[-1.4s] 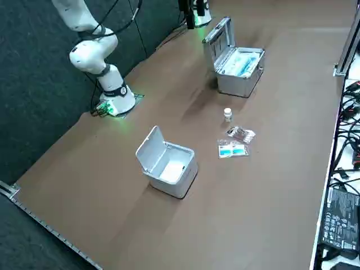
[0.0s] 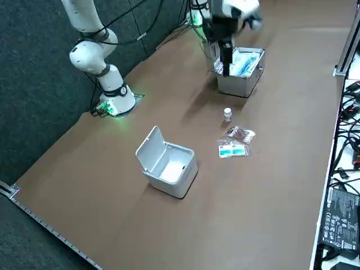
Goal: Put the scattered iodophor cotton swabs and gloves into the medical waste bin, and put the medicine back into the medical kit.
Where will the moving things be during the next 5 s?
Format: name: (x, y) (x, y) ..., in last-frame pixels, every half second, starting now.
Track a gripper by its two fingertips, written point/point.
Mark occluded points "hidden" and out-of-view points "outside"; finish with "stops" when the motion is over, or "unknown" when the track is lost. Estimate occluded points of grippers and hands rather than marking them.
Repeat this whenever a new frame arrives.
clear bag of iodophor swabs: (241, 134) (241, 134) (241, 134) (241, 134) (241, 134) (241, 135) (240, 133) (240, 132) (217, 137) (195, 143) (183, 155)
black robot gripper: (226, 76)/(229, 63) (229, 95)/(232, 83) (231, 114)/(235, 103) (234, 132)/(238, 124) (232, 134)/(235, 129) (230, 136)/(232, 133) (229, 132)/(231, 129) (228, 128)/(229, 125) (204, 133)/(206, 130) (181, 137)/(183, 135) (169, 143)/(171, 138)

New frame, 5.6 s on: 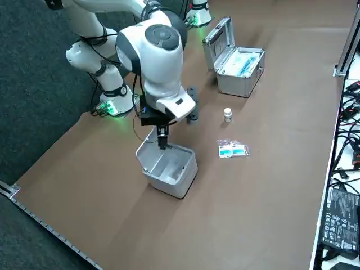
blue and white glove packet: (233, 148) (233, 148) (233, 148) (233, 148) (233, 148) (233, 148) (233, 147) (225, 145) (211, 143) (197, 146) (184, 160)
black robot gripper: (162, 149)/(164, 142) (203, 141)/(202, 135) (230, 144)/(227, 137) (236, 146)/(233, 140) (238, 148)/(236, 143) (240, 149)/(239, 146) (241, 147)/(239, 144) (233, 144)/(232, 141) (217, 139)/(216, 137) (200, 140)/(199, 137) (184, 151)/(182, 147)

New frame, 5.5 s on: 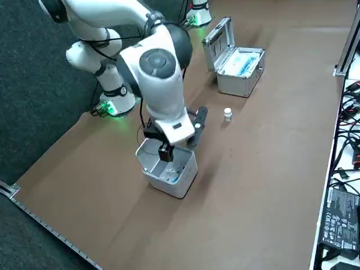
small white medicine bottle: (228, 114) (228, 114) (228, 114) (228, 114) (228, 114) (230, 112) (236, 96) (246, 68) (249, 61) (250, 57) (251, 58)
black robot gripper: (168, 161)/(164, 157) (198, 138)/(197, 133) (228, 115)/(231, 109) (231, 115)/(233, 108) (228, 119)/(230, 113) (229, 118)/(231, 112) (235, 102)/(238, 95) (245, 72)/(249, 66) (247, 64)/(251, 58) (248, 61)/(253, 55) (248, 63)/(255, 55)

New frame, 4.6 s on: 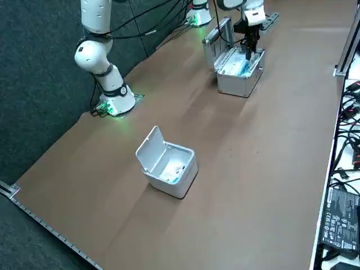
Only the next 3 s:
black robot gripper: (248, 60)/(253, 54) (249, 63)/(255, 56) (249, 66)/(257, 57) (247, 61)/(255, 51) (245, 51)/(252, 41) (232, 42)/(238, 31) (223, 38)/(228, 26)

